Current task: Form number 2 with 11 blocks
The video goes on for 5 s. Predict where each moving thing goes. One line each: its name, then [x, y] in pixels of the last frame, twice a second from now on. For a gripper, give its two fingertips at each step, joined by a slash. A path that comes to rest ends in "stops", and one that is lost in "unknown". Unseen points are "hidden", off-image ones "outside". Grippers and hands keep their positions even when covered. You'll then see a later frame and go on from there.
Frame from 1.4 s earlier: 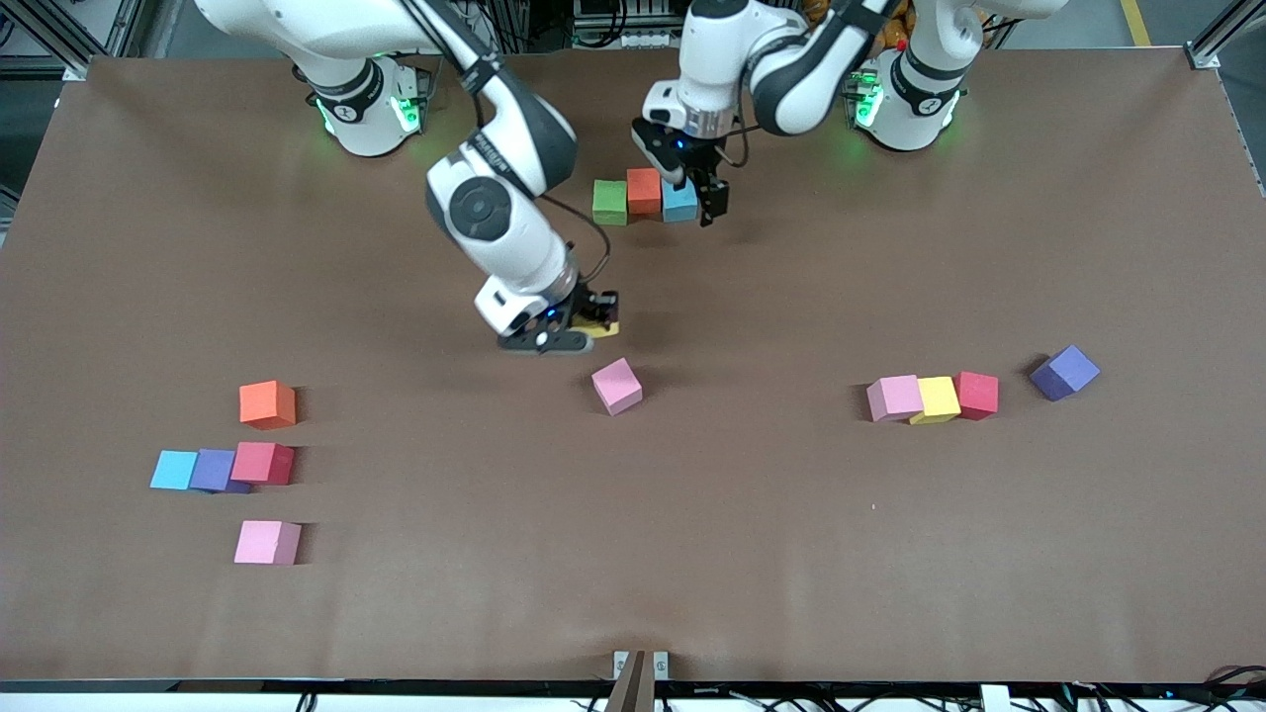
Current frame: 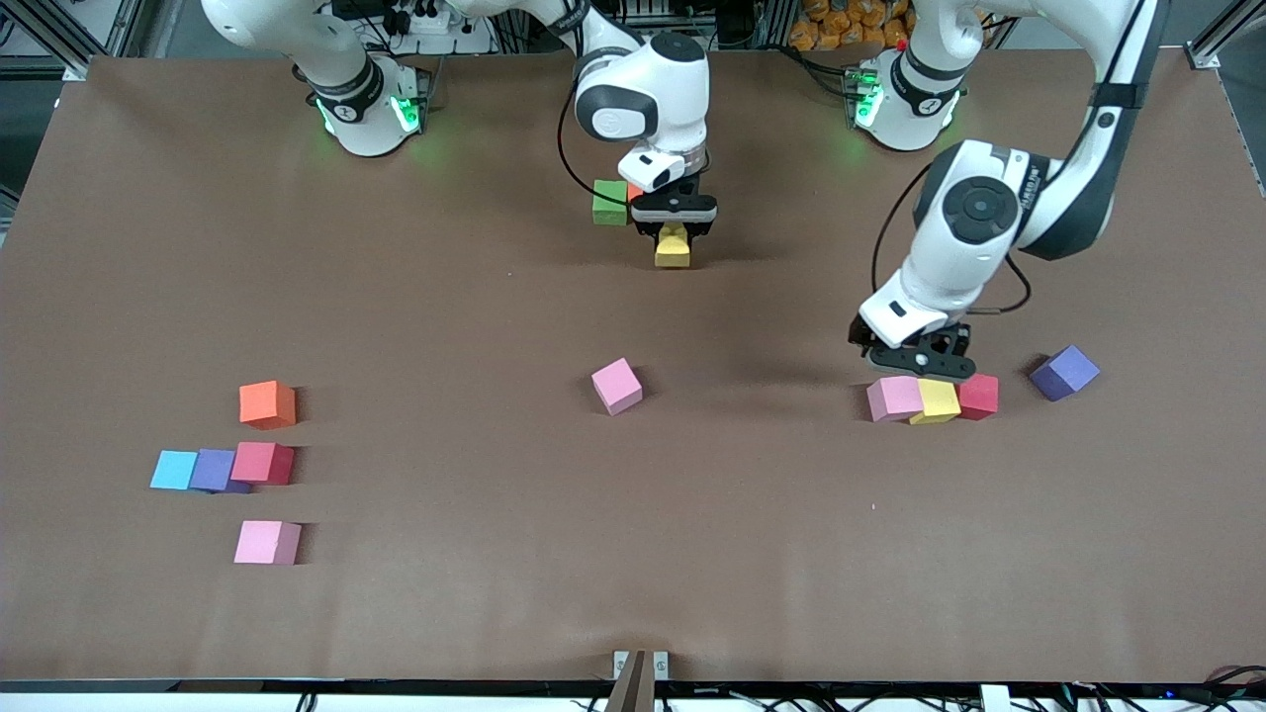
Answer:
robot's left gripper: [864, 353]/[924, 362] [908, 366]/[957, 403] [905, 363]/[941, 409] [892, 370]/[923, 416] [890, 375]/[916, 423] [888, 374]/[913, 421] [888, 372]/[912, 420] [885, 375]/[909, 422] [877, 385]/[899, 429] [858, 399]/[881, 425] [798, 379]/[828, 394]
robot's right gripper: [659, 249]/[687, 249] [664, 245]/[692, 246] [668, 238]/[695, 238] [670, 233]/[697, 234] [669, 233]/[697, 234] [669, 232]/[696, 233] [668, 231]/[696, 232] [655, 240]/[704, 243] [638, 278]/[690, 279] [590, 347]/[644, 339] [599, 380]/[651, 368]

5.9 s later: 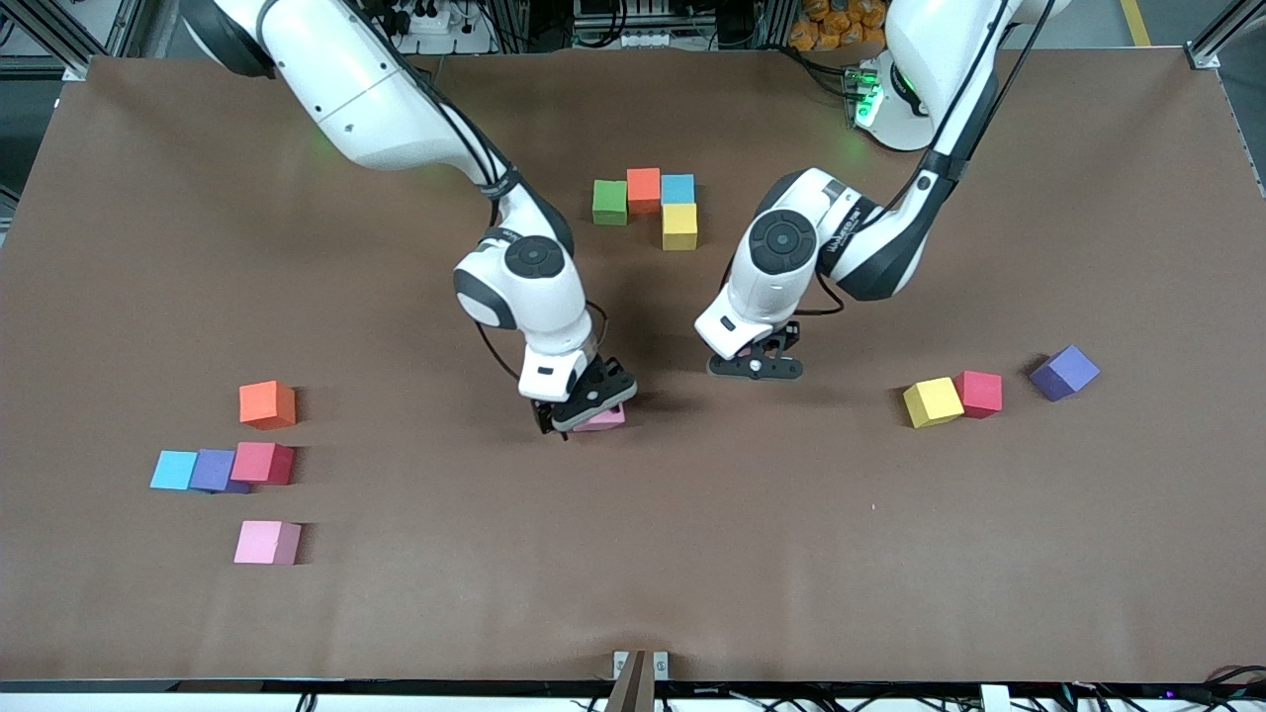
pink block: [599, 407] [584, 413] [574, 413] [575, 411] [578, 413] [541, 425] [503, 437] [470, 446] [470, 428] [513, 371] [548, 336]
robot's left gripper: [725, 348]/[757, 350] [705, 337]/[737, 335] [686, 307]/[717, 306] [681, 295]/[711, 293] [667, 278]/[696, 278] [665, 277]/[694, 276] [666, 273]/[695, 272] stops
robot's right gripper: [566, 437]/[614, 412] [554, 454]/[601, 427] [544, 464]/[596, 440] [551, 458]/[602, 437] [562, 434]/[609, 412] [559, 434]/[603, 411] [522, 444]/[554, 426] [461, 464]/[495, 441] [461, 442]/[493, 419] [503, 389]/[528, 360] [536, 359]/[557, 331]

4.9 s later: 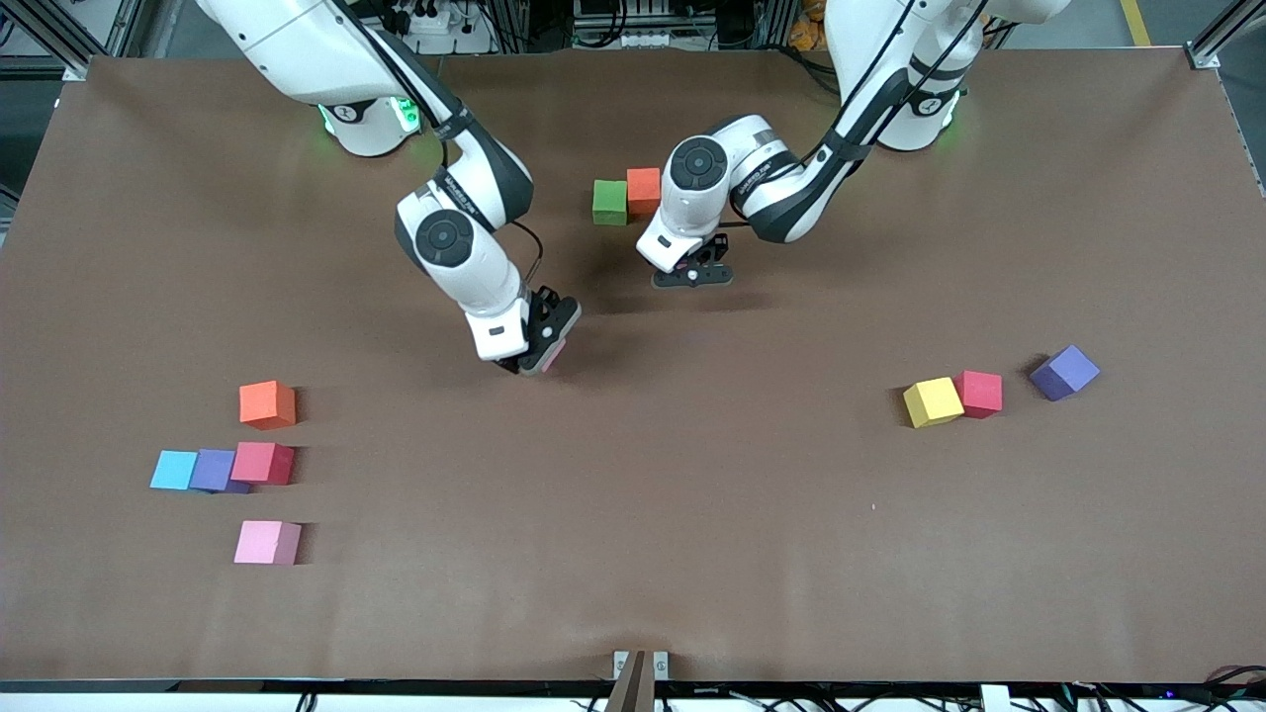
pink block: [544, 340] [573, 315] [592, 298] [596, 294] [597, 293] [619, 271] [635, 257] [641, 257] stops
robot's left gripper: [666, 266]/[694, 263] [666, 265]/[694, 263] [664, 263]/[695, 261] [658, 263]/[706, 260] [662, 280]/[713, 276] [723, 329]/[777, 319] [847, 380]/[908, 380] [935, 382]/[995, 410] [957, 373]/[993, 419] [949, 369]/[972, 420] [944, 376]/[965, 427]
robot's right gripper: [532, 364]/[554, 335] [567, 334]/[583, 304] [578, 319]/[592, 289] [584, 313]/[597, 282] [586, 312]/[599, 281] [608, 289]/[617, 259] [629, 272]/[633, 242] [640, 268]/[643, 239] [645, 274]/[648, 245] stops

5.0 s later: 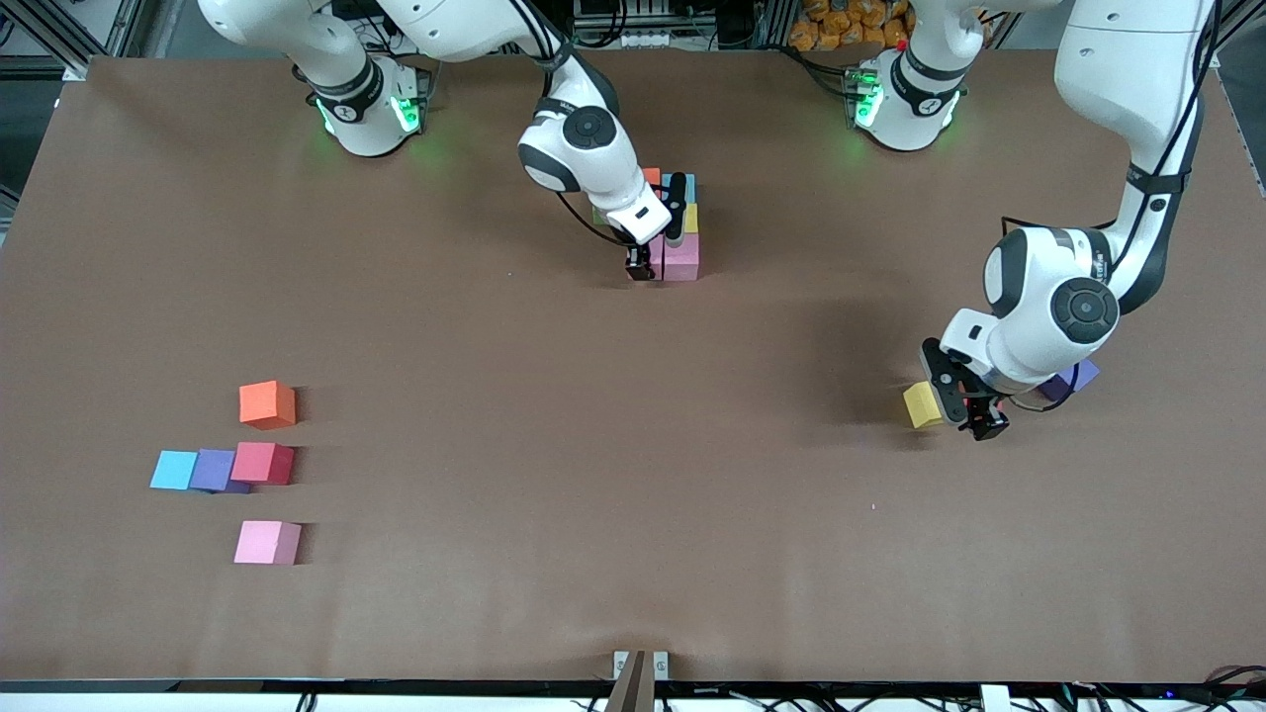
yellow block: [930, 403] [930, 404] [928, 405] [927, 410] [916, 420] [895, 433] [863, 432] [824, 410] [769, 378] [714, 347] [669, 314]
robot's left gripper: [944, 376]/[965, 427] [938, 378]/[958, 428] [931, 381]/[950, 430] [925, 390]/[944, 438] [920, 403]/[935, 436] [889, 419]/[907, 450] [857, 418]/[872, 451] [813, 404]/[828, 437] [757, 373]/[770, 406] [706, 329]/[717, 362] [662, 285]/[668, 318]
robot's right gripper: [649, 276]/[652, 248] [649, 282]/[656, 241] [650, 281]/[658, 239] [606, 287]/[620, 242] [477, 369]/[516, 324] [327, 428]/[379, 393] [252, 435]/[304, 408] [219, 419]/[269, 399] [233, 415]/[281, 397] stops

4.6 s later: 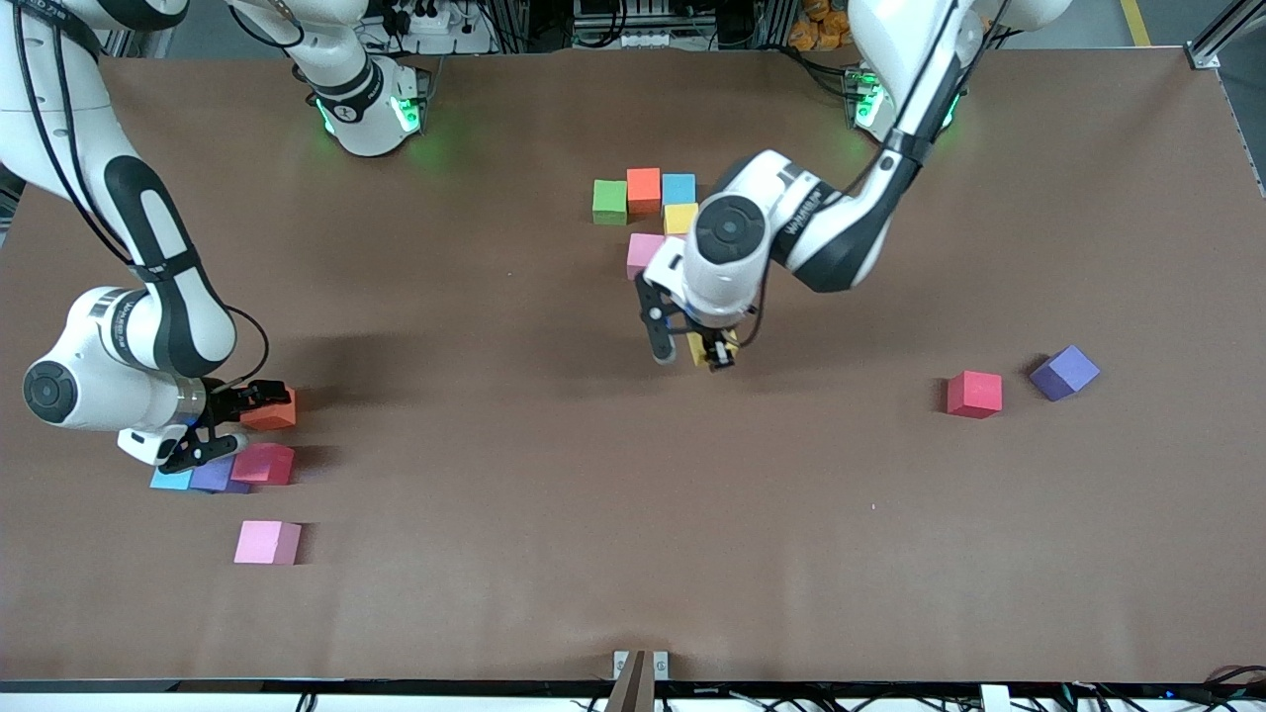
yellow block: [708, 344] [665, 310] [621, 276] [607, 260] [602, 248] [604, 249] stops
orange block: [267, 403] [267, 403] [267, 403] [268, 404] [271, 405] [276, 408] [282, 410] [290, 408] [301, 409] [312, 407] [328, 405]
robot's left gripper: [701, 324]/[712, 358] [656, 280]/[663, 313] [611, 260]/[617, 292] [595, 246]/[599, 277] [590, 232]/[594, 262] [593, 236]/[594, 267] [601, 238]/[600, 267] stops
robot's right gripper: [238, 415]/[284, 398] [238, 414]/[284, 398] [244, 409]/[289, 395] [245, 409]/[290, 395] [255, 406]/[286, 397] [259, 407]/[285, 399] [267, 409]/[293, 400] [274, 411]/[301, 401] [285, 411]/[311, 400] [297, 408]/[323, 398] [313, 407]/[339, 398]

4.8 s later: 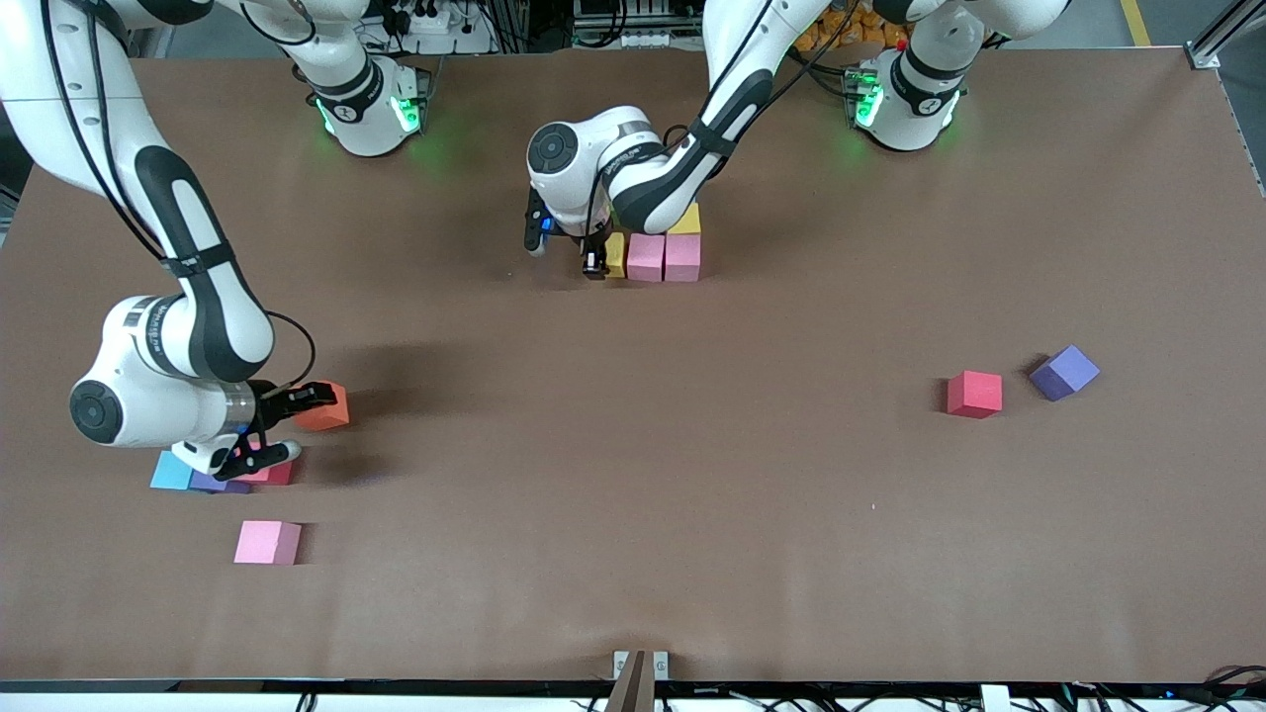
orange block: [320, 405] [342, 405] [364, 404] [386, 403] [413, 396] [458, 384] [515, 374] [557, 361] [581, 337] [595, 320] [599, 309]
robot's left gripper: [605, 241]/[603, 269] [607, 242]/[605, 271] [607, 235]/[606, 272] [608, 230]/[608, 274] [610, 218]/[611, 265] [688, 246]/[705, 300] [886, 334]/[917, 393] [985, 357]/[1040, 402] [1016, 392]/[1086, 421] [1028, 400]/[1103, 411] [981, 403]/[1046, 402]
robot's right gripper: [306, 407]/[332, 398] [328, 407]/[355, 398] [352, 405]/[379, 397] [372, 403]/[400, 397] [399, 396]/[427, 392] [446, 382]/[475, 380] [501, 372]/[531, 372] [556, 354]/[585, 352] [575, 326]/[603, 325] [586, 308]/[614, 308] [588, 302]/[617, 302]

